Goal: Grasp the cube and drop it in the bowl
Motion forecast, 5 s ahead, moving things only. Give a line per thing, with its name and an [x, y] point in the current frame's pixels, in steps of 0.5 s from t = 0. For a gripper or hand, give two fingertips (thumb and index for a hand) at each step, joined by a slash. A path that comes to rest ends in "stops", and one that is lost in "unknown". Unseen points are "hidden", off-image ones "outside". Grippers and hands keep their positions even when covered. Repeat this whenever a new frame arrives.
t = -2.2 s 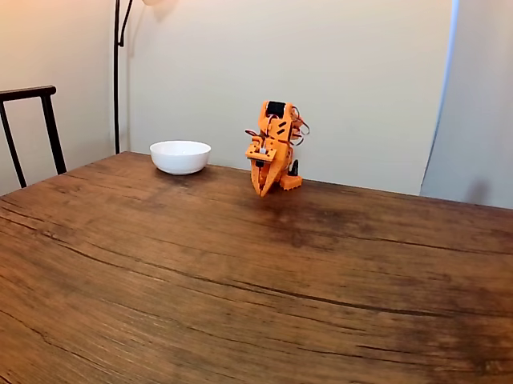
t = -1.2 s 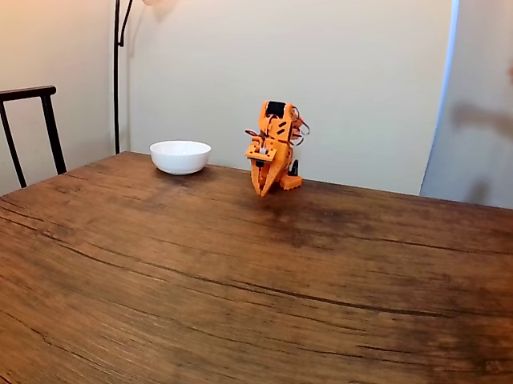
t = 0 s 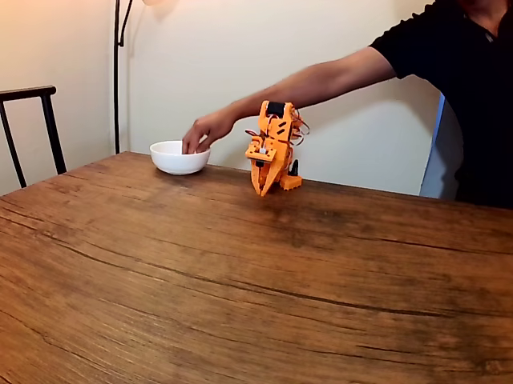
blue cube: hidden [223, 145] [283, 253] stops
human hand: [196, 156]/[190, 161] [256, 116]/[239, 114] [362, 156]/[333, 162] outside outside outside outside outside outside outside outside
gripper: [259, 190]/[259, 190] [259, 190]/[259, 190] [259, 190]/[259, 190] [259, 190]/[259, 190] [259, 190]/[259, 190] [259, 190]/[259, 190] [260, 190]/[260, 190] [267, 134]/[267, 134] [281, 106]/[281, 106] [277, 114]/[277, 114] [271, 151]/[270, 152]

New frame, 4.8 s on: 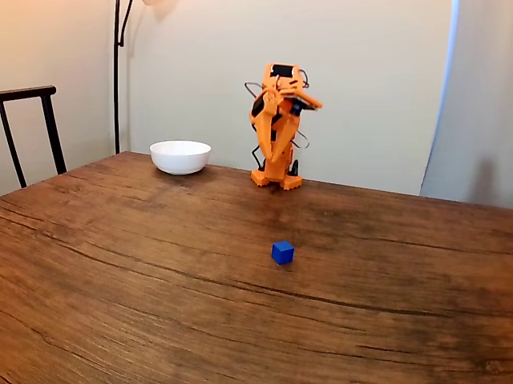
blue cube: [283, 253] [283, 253] [283, 253] [283, 253] [283, 253] [283, 253] [283, 253] [285, 253] [288, 253] [285, 241] [267, 180]
gripper: [273, 139]/[273, 139] [270, 178]/[256, 182] [288, 197]/[263, 202] [292, 203]/[259, 209] [298, 240]/[264, 244] [297, 246]/[263, 249] [297, 251]/[263, 253] [297, 251]/[278, 252] [297, 251]/[283, 252] [300, 241]/[285, 242] [274, 165]/[260, 167]

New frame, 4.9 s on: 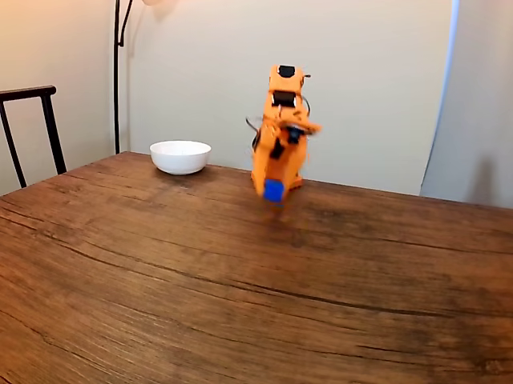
blue cube: [273, 190] [242, 139] [220, 115] [206, 105] [200, 112] hidden hidden hidden hidden hidden hidden
gripper: [282, 178]/[268, 180] [248, 128]/[237, 130] [219, 102]/[213, 105] [198, 93]/[199, 96] [190, 100]/[194, 104] [183, 119]/[187, 121] [182, 117]/[189, 121] [178, 104]/[180, 107] [186, 101]/[186, 102] [228, 133]/[228, 133] [237, 167]/[237, 167]

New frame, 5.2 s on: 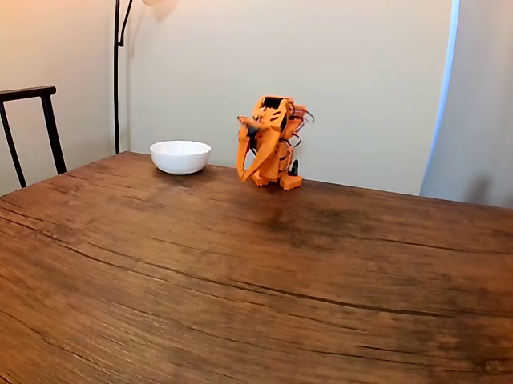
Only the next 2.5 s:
gripper: [241, 161]/[241, 161] [270, 159]/[270, 159] [260, 173]/[260, 173] [257, 190]/[257, 190] [260, 190]/[260, 190] [263, 191]/[263, 191]

